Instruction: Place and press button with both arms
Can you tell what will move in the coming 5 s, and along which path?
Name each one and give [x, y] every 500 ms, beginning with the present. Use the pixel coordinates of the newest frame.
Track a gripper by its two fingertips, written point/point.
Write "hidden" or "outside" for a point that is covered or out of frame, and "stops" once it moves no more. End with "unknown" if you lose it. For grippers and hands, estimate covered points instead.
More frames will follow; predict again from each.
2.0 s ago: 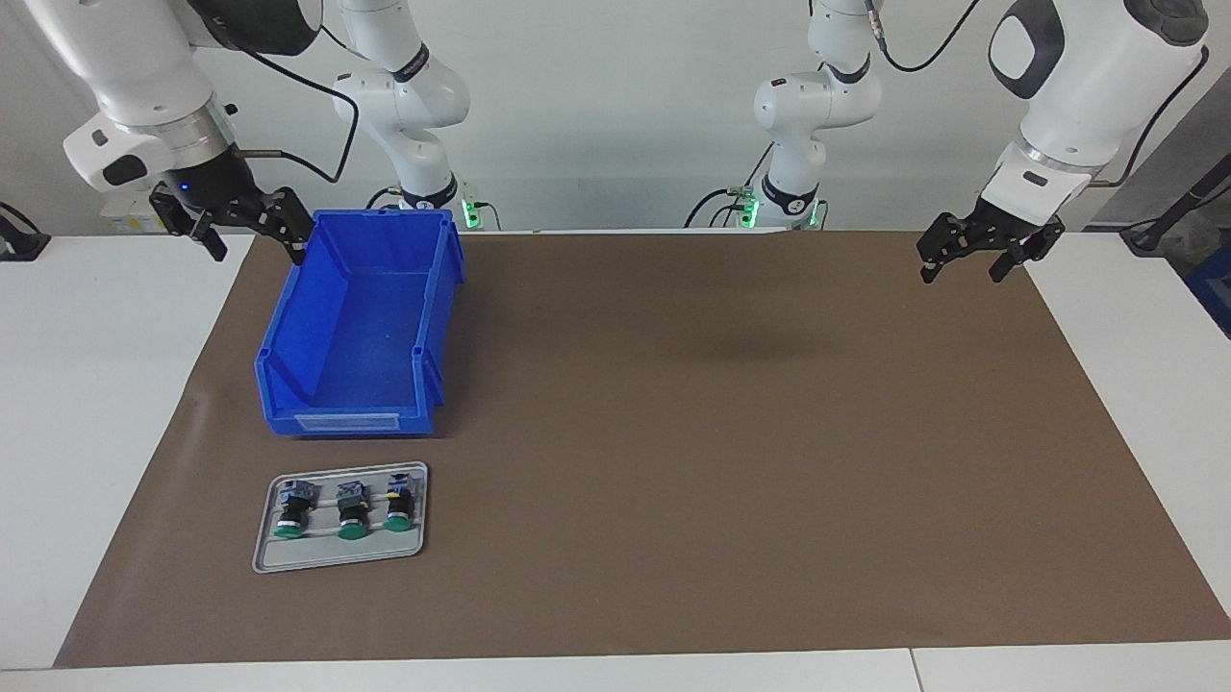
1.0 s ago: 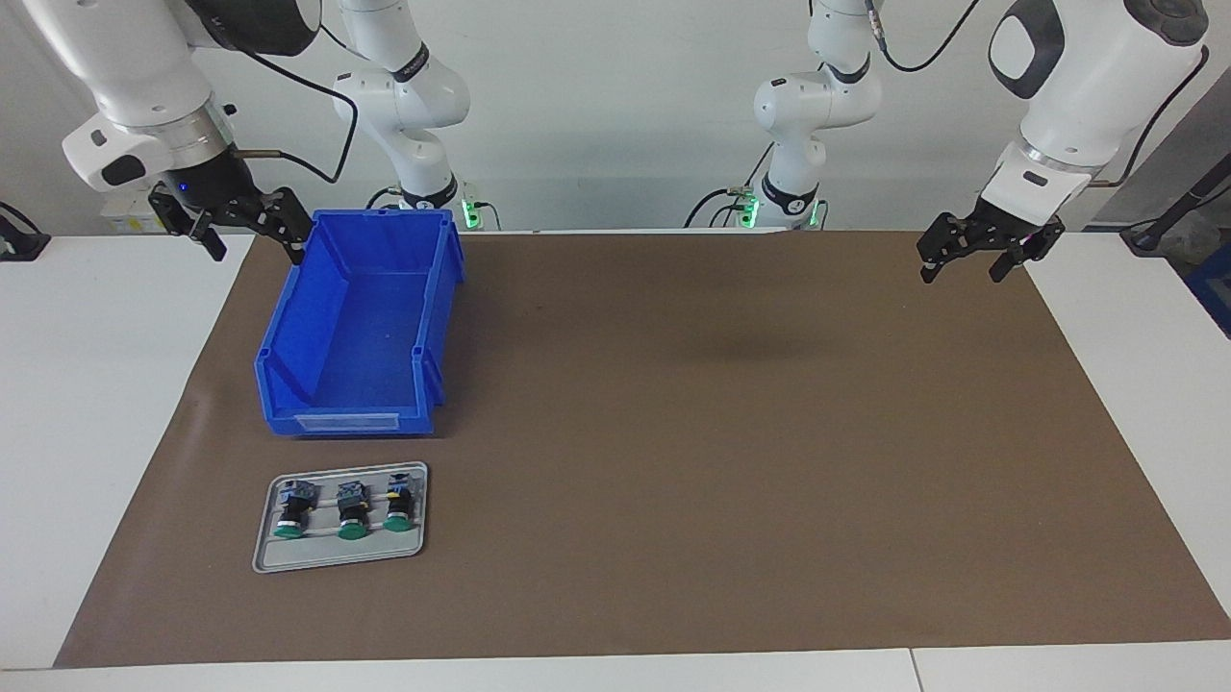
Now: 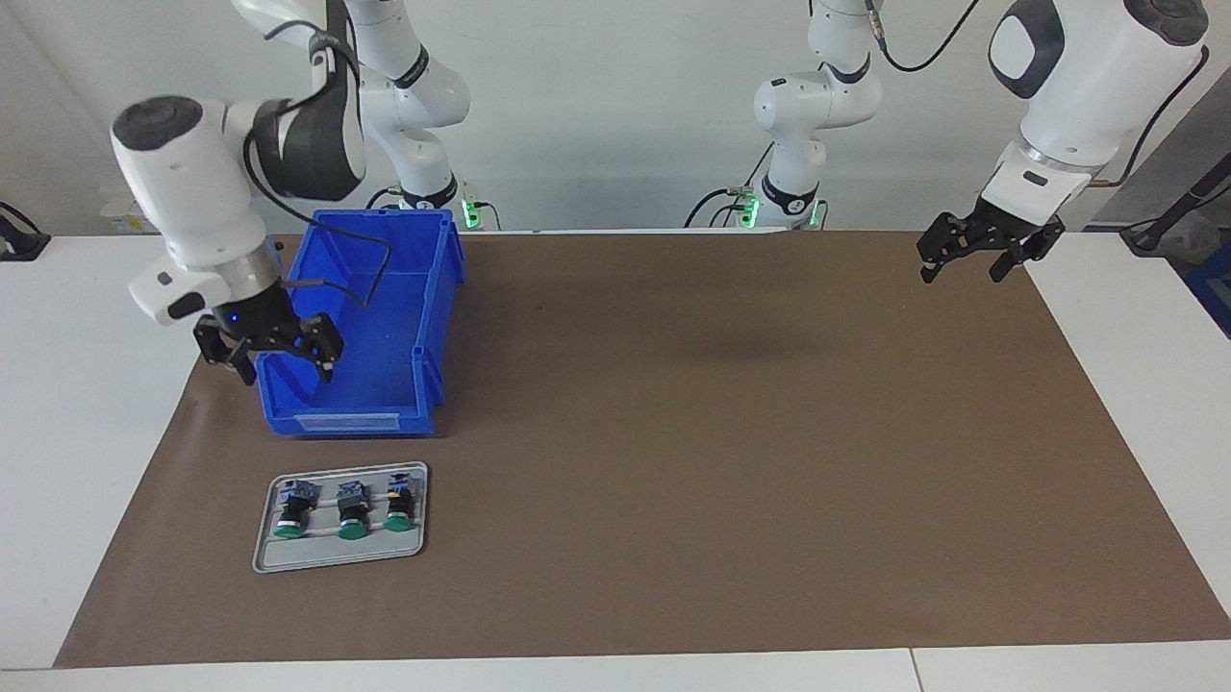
green push button: [354, 509] [354, 509] [350, 508] [330, 500] [309, 492] [312, 471] [479, 418] [600, 384] [664, 383] [681, 386] [681, 386]
robot's right gripper: [253, 375]/[324, 374] [290, 474]/[353, 467] [310, 501]/[366, 490] [334, 513]/[372, 504] [328, 513]/[356, 507] [336, 442]/[366, 447] [529, 394]/[545, 413] [664, 373]/[671, 393] [681, 382]/[687, 399] [680, 368]/[692, 402] [576, 340]/[602, 379]

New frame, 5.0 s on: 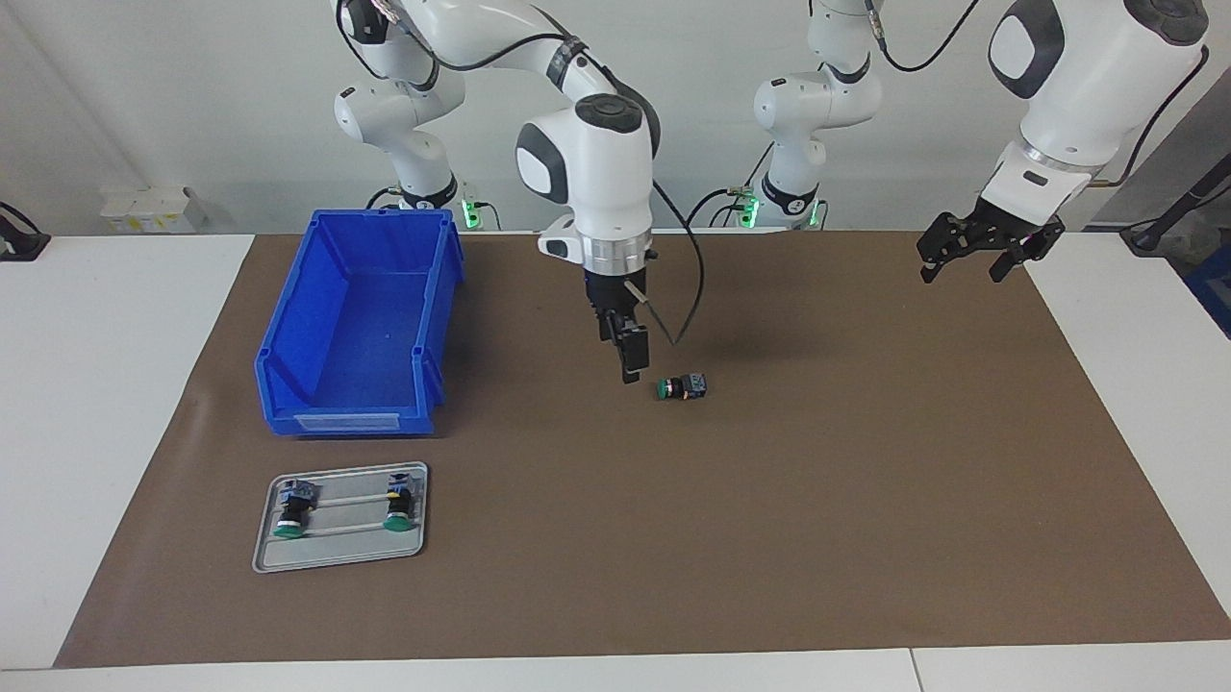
robot's left gripper: [931, 277]/[995, 275] [928, 277]/[992, 275] [892, 278]/[961, 290] [788, 303]/[839, 338] [719, 326]/[746, 362] [680, 354]/[701, 390] [665, 376]/[683, 412] [662, 379]/[679, 414] [666, 393]/[673, 408] [671, 397]/[678, 411] [677, 406]/[686, 420]
robot's right gripper: [578, 340]/[603, 379] [386, 342]/[435, 373] [237, 304]/[304, 321] [212, 230]/[283, 240] [229, 251]/[301, 258] stops

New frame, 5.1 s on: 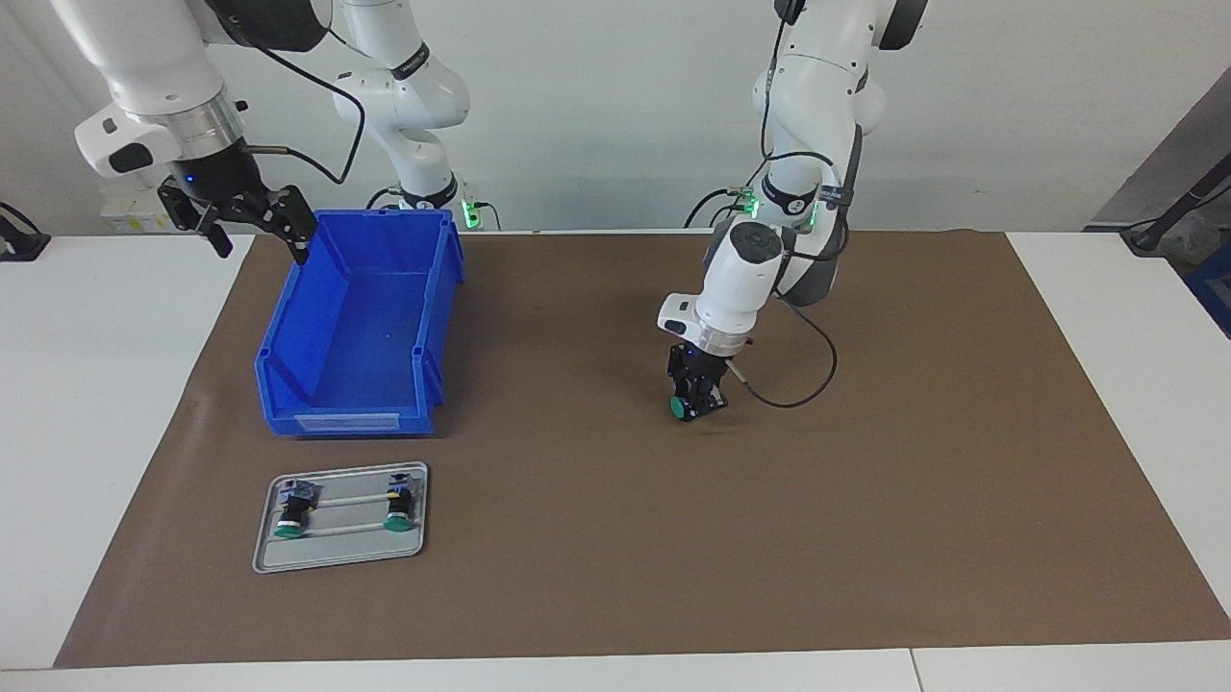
green push button: [690, 402] [701, 414] [729, 410] [757, 404] [741, 372] [721, 345] [709, 327] [694, 332] [682, 355] [681, 369] [680, 372]
robot's left gripper: [677, 408]/[687, 422] [688, 417]/[700, 432] [726, 412]/[737, 430] [746, 394]/[756, 412] [731, 372]/[739, 390] [710, 345]/[717, 361] [698, 319]/[702, 335] [687, 320]/[692, 336] [667, 356]/[674, 372] [662, 375]/[670, 391] [659, 376]/[667, 393]

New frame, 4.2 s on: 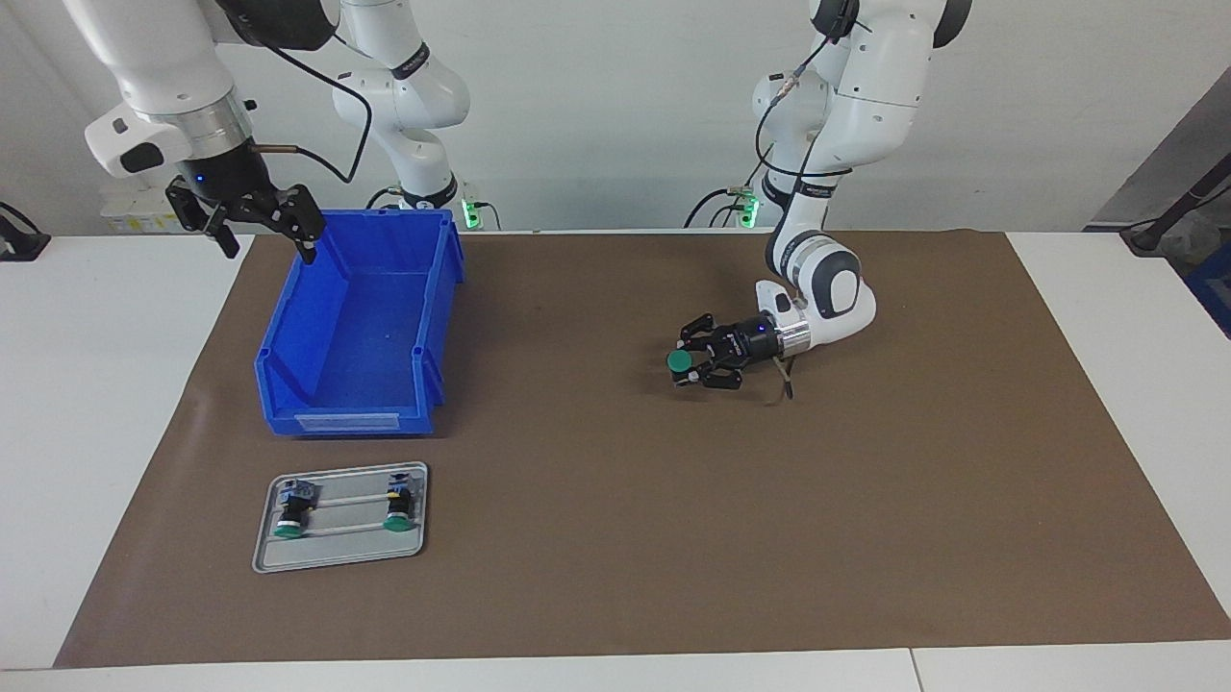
robot's left gripper: [667, 370]/[674, 386] [660, 376]/[667, 392] [657, 371]/[668, 395] [657, 369]/[670, 397] [659, 360]/[678, 402] [657, 350]/[676, 396] [670, 359]/[692, 415] [706, 379]/[734, 440] [702, 346]/[736, 399] [634, 338]/[683, 363] [647, 334]/[677, 342]
robot's right gripper: [236, 252]/[308, 258] [236, 252]/[308, 258] [236, 252]/[308, 258] [236, 252]/[308, 258] [236, 252]/[308, 258] [236, 252]/[308, 258] [236, 252]/[308, 258] [297, 263]/[368, 265] [328, 266]/[398, 268] [295, 259]/[366, 264] [291, 257]/[362, 262]

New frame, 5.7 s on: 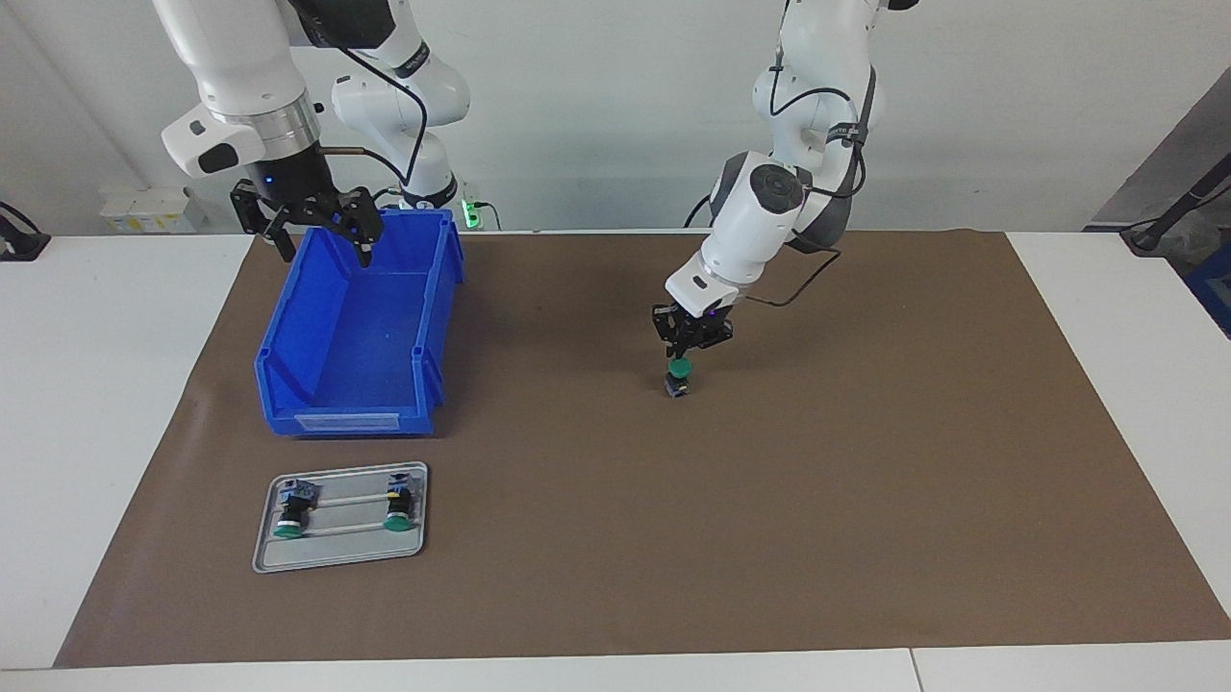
robot's left gripper: [668, 352]/[676, 353] [678, 366]/[686, 367] [672, 366]/[680, 367] [668, 365]/[676, 367] [670, 365]/[679, 367] [674, 360]/[687, 363] [804, 343]/[823, 343] [913, 301]/[943, 299] [923, 278]/[959, 277] [904, 297]/[969, 293] [910, 321]/[975, 318]
robot's right gripper: [292, 257]/[363, 262] [292, 257]/[363, 262] [292, 257]/[363, 262] [292, 257]/[363, 262] [292, 257]/[363, 262] [293, 257]/[363, 262] [303, 259]/[373, 263] [482, 307]/[545, 308] [648, 345]/[704, 334] [663, 379]/[712, 365] [656, 388]/[700, 374]

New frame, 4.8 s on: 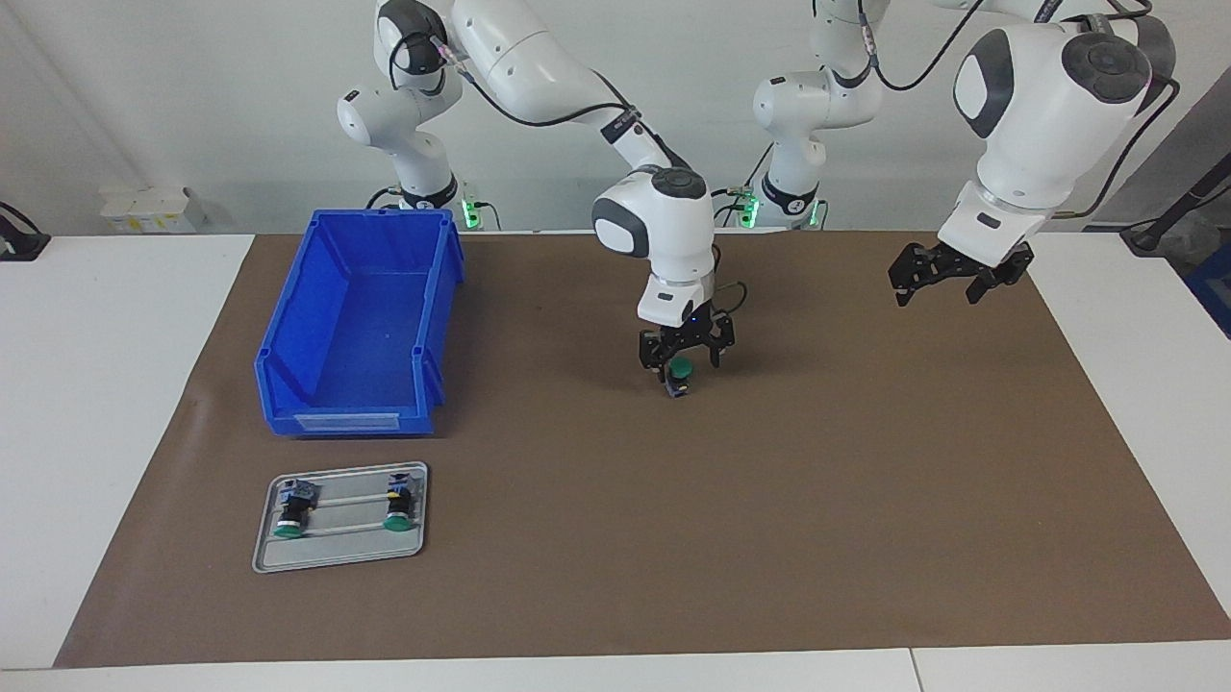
green push button: [679, 377] [678, 377] [678, 378] [640, 377] [506, 370] [403, 358] [347, 349] [364, 356] stops
robot's left gripper: [912, 320]/[978, 316] [914, 301]/[980, 299] [924, 270]/[993, 267] [914, 274]/[981, 272] stops
robot's right gripper: [658, 388]/[705, 374] [664, 390]/[702, 377] [666, 393]/[685, 386] [647, 404]/[667, 398] [505, 386]/[530, 385] [340, 362]/[365, 362] [352, 360]/[374, 360] [360, 368]/[388, 368] [319, 347]/[374, 346] [251, 273]/[318, 273] [194, 216]/[268, 220]

